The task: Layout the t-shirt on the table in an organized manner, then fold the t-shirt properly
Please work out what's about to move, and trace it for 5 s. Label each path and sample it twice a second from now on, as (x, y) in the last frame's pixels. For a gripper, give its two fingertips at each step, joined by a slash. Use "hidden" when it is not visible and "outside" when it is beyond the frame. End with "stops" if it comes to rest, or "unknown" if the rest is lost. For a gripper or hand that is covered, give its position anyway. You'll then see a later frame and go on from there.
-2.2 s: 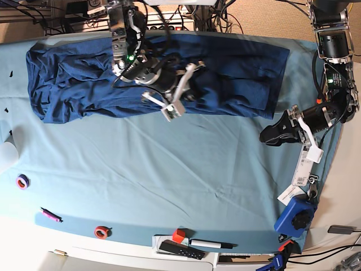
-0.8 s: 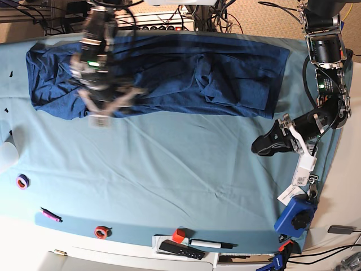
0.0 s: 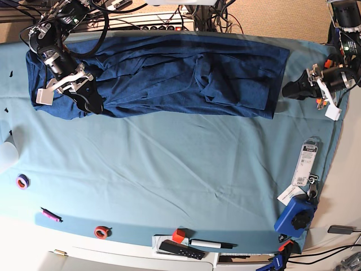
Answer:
dark blue t-shirt: (156, 76) (156, 76) (156, 76) (156, 76) (156, 76) (151, 76) (139, 76) (127, 76) (119, 76) (115, 76) (116, 76)
robot's left gripper: (294, 100)/(287, 98) (284, 91)/(276, 88) (268, 93)/(259, 89) (260, 93)/(251, 89) (258, 91)/(254, 89) (246, 91)/(246, 91) (231, 99)/(230, 98) (161, 88)/(160, 86) (128, 88)/(127, 86) (116, 86)/(115, 84) (120, 91)/(111, 72)
robot's right gripper: (104, 108)/(95, 107) (104, 107)/(95, 107) (105, 107)/(96, 107) (105, 107)/(96, 107) (105, 107)/(96, 107) (104, 106)/(95, 105) (94, 107)/(84, 107) (68, 107)/(56, 107) (42, 102)/(30, 100) stops

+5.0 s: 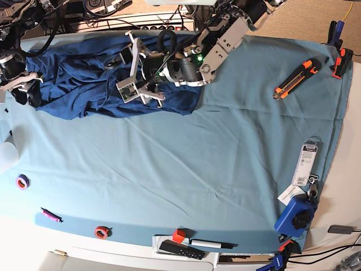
robot's left gripper: (120, 91)/(111, 72) (197, 112)/(197, 112) (194, 95)/(194, 95) (182, 89)/(182, 89) (162, 72)/(162, 72) (164, 103)/(164, 103) (199, 117)/(195, 111) (202, 97)/(192, 84) (189, 97)/(178, 84) (176, 86)/(176, 85) (160, 64)/(159, 63)

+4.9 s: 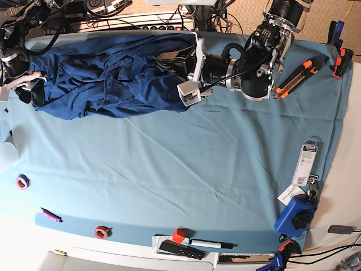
robot's left gripper: (160, 65)/(160, 64) (142, 60)/(141, 59) (124, 48)/(120, 31) (139, 87)/(131, 71) (136, 102)/(127, 86) (135, 94)/(134, 93) (111, 112)/(110, 110) (111, 124)/(110, 123) (114, 129)/(113, 128) (122, 137)/(109, 117) (123, 135)/(111, 115)
robot's right gripper: (46, 101)/(34, 99) (45, 101)/(34, 99) (45, 101)/(34, 99) (45, 101)/(34, 99) (45, 101)/(34, 99) (45, 101)/(34, 99) (45, 101)/(34, 99) (45, 101)/(34, 99) (45, 101)/(34, 99) (38, 100)/(26, 95) (30, 95)/(23, 88)

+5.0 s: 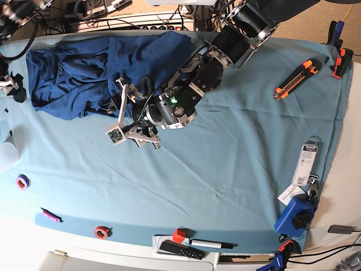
dark blue t-shirt: (112, 75) (113, 75) (113, 75) (114, 75) (115, 75) (118, 75) (130, 76) (145, 77) (147, 76) stops
robot's left gripper: (123, 135)/(111, 115) (121, 136)/(109, 117) (123, 149)/(110, 129) (130, 156)/(116, 137) (138, 161)/(123, 142) (205, 168)/(188, 156) (224, 167)/(207, 157) stops
robot's right gripper: (29, 97)/(21, 89) (52, 95)/(46, 89) (55, 97)/(49, 91) (55, 90)/(50, 84) (55, 80)/(55, 80) (61, 89)/(61, 89) (126, 89)/(125, 90) (173, 69)/(172, 70) (190, 69)/(188, 70) (205, 62)/(193, 75) (165, 78)/(149, 89)

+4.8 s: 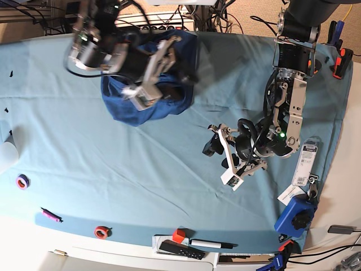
robot's left gripper: (224, 167)/(207, 156) (223, 168)/(206, 157) (222, 160)/(206, 149) (222, 160)/(206, 149) (222, 161)/(206, 150) (222, 162)/(206, 151) (222, 162)/(205, 151) (222, 162)/(205, 151) (222, 161)/(205, 150) (221, 159)/(205, 148) (222, 152)/(206, 141)
robot's right gripper: (187, 79)/(173, 93) (134, 74)/(118, 81) (127, 71)/(112, 72) (118, 76)/(107, 76) (124, 78)/(123, 78) (161, 77)/(160, 77) (189, 63)/(181, 68) (159, 96)/(147, 100) (109, 114)/(97, 112) (127, 121)/(119, 116) (139, 113)/(138, 112)

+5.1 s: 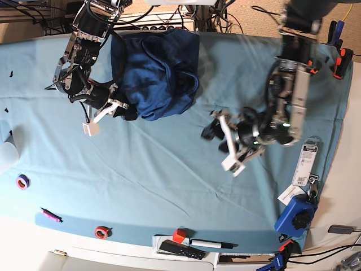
dark blue t-shirt: (155, 73) (155, 73) (155, 73) (154, 74) (153, 74) (151, 76) (121, 78) (91, 75) (89, 80) (91, 84) (92, 85)
robot's left gripper: (223, 146)/(208, 135) (224, 79)/(212, 67) (199, 63)/(186, 49) (181, 58)/(168, 42) (187, 66)/(172, 53) (175, 71)/(173, 69) (140, 87)/(138, 85) (114, 98)/(112, 96) (109, 120)/(107, 117) (116, 128)/(109, 117) (116, 156)/(107, 140)
robot's right gripper: (139, 112)/(138, 112) (138, 112)/(137, 112) (138, 112)/(137, 112) (138, 112)/(137, 112) (138, 112)/(137, 112) (122, 116)/(121, 116) (92, 97)/(91, 97) (52, 76)/(52, 75) (60, 69)/(60, 68) (63, 71)/(63, 69) (33, 86)/(31, 81)

